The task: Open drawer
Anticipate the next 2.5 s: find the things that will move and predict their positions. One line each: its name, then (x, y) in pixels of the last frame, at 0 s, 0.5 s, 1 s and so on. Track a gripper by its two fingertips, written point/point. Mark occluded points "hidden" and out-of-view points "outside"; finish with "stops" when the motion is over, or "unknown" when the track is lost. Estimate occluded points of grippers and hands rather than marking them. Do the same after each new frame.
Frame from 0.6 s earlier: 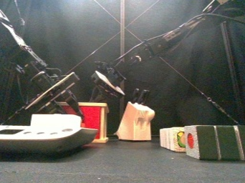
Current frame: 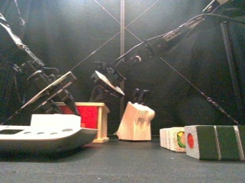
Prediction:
red wooden drawer: (78, 123) (75, 122) (70, 122) (68, 121) (67, 121) (65, 123)
left gripper: (80, 120)/(71, 122) (77, 118)/(66, 121) (71, 117)/(59, 120) (68, 115)/(54, 118) (67, 112)/(52, 117) (70, 105)/(48, 116)

